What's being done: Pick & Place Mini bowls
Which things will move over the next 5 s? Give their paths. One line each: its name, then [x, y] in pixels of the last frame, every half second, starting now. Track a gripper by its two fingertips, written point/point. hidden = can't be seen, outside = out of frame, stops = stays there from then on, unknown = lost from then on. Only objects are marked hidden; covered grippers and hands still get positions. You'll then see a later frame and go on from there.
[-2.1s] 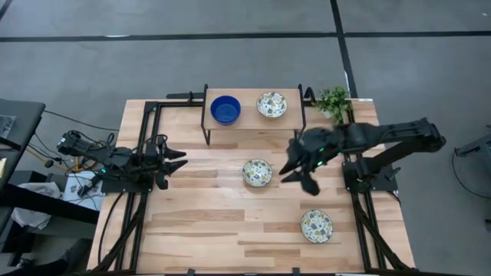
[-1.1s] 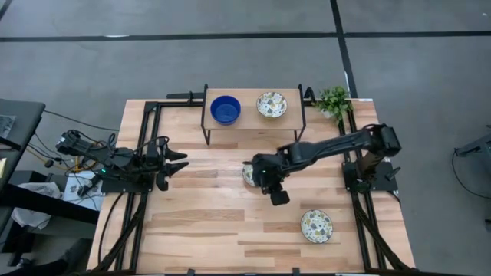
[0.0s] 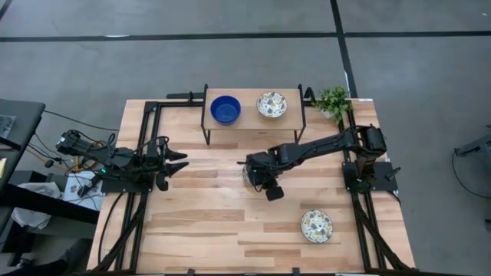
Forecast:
floral patterned mini bowl: [257, 173] [256, 177] [255, 178] [256, 178] [256, 177] [256, 175] [252, 173] [244, 171] [239, 165] [253, 138] [268, 103]
robot's right gripper: [260, 186]/[258, 180] [262, 187]/[260, 181] [264, 192]/[260, 186] [264, 193]/[261, 188] [265, 191]/[262, 186] [262, 187]/[262, 186] [259, 185]/[259, 185] [251, 183]/[251, 183] [246, 182]/[246, 182] [261, 152]/[261, 152] [274, 117]/[274, 117]

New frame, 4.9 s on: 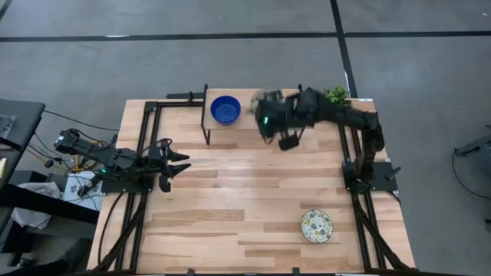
floral patterned mini bowl: [266, 105] [275, 95] [272, 96] [269, 97] [269, 97] hidden hidden hidden hidden hidden hidden
robot's left gripper: [191, 157]/[191, 164] [195, 161]/[195, 168] [190, 156]/[190, 164] [185, 166]/[184, 174] stops
robot's right gripper: [272, 122]/[272, 122] [278, 109]/[278, 109] [273, 109]/[273, 109] [271, 110]/[271, 110] [272, 110]/[272, 110] [273, 113]/[273, 113] [273, 113]/[273, 113] stops

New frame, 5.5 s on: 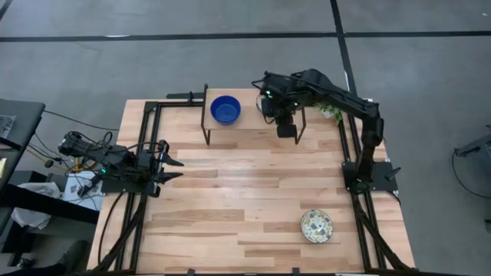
floral patterned mini bowl: [316, 226] [316, 226] [316, 226] [316, 226] [316, 226] [316, 226] [316, 225] [315, 224] [312, 221] [305, 216] [281, 190]
robot's right gripper: [276, 121]/[275, 114] [285, 153]/[284, 147] [306, 194]/[305, 187] [316, 226]/[315, 219] [319, 244]/[317, 237] [319, 253]/[316, 246] [316, 248]/[314, 241] [316, 242]/[315, 237] [315, 238]/[315, 237] [308, 232]/[308, 232] [284, 209]/[284, 209]

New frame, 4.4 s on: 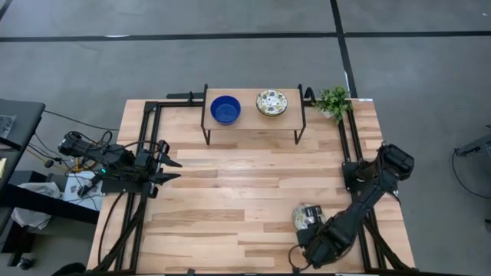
floral patterned mini bowl: [309, 219] [286, 197] [267, 160] [265, 122] [271, 95] [271, 96] [270, 97] [270, 97] [271, 98] hidden hidden
robot's left gripper: [183, 167]/[181, 175] [183, 167]/[181, 175] [183, 167]/[181, 175] [185, 168]/[183, 176] [192, 173]/[190, 180] stops
robot's right gripper: [312, 235]/[312, 235] [289, 215]/[289, 215] [267, 177]/[267, 177] [265, 138]/[265, 138] [271, 113]/[271, 113] [273, 108]/[273, 108] [273, 110]/[273, 110] [272, 113]/[272, 113] [272, 114]/[272, 112] [272, 116]/[271, 112] [268, 112]/[268, 105]

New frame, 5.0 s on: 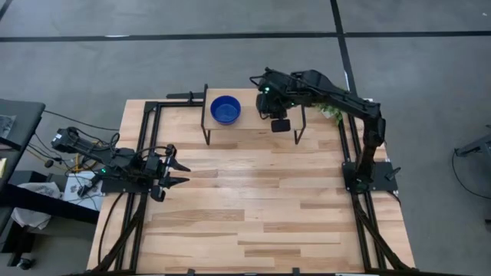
robot's right gripper: [268, 112]/[268, 105] [272, 109]/[272, 108] [271, 109]/[271, 108] [271, 108]/[271, 108] [277, 96]/[278, 96] [293, 96]/[293, 96] [304, 113]/[304, 113] [309, 129]/[309, 129] [312, 135]/[312, 135] [314, 132]/[314, 132] [316, 142]/[316, 142]

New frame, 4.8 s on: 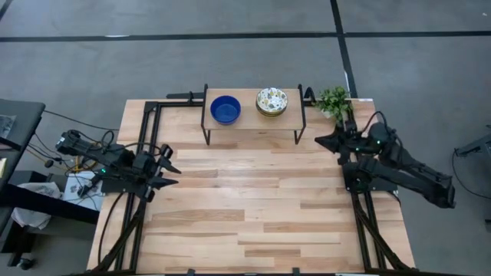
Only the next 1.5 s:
robot's left gripper: [182, 174]/[178, 182] [190, 171]/[188, 179] [191, 160]/[189, 167] [194, 156]/[193, 163]

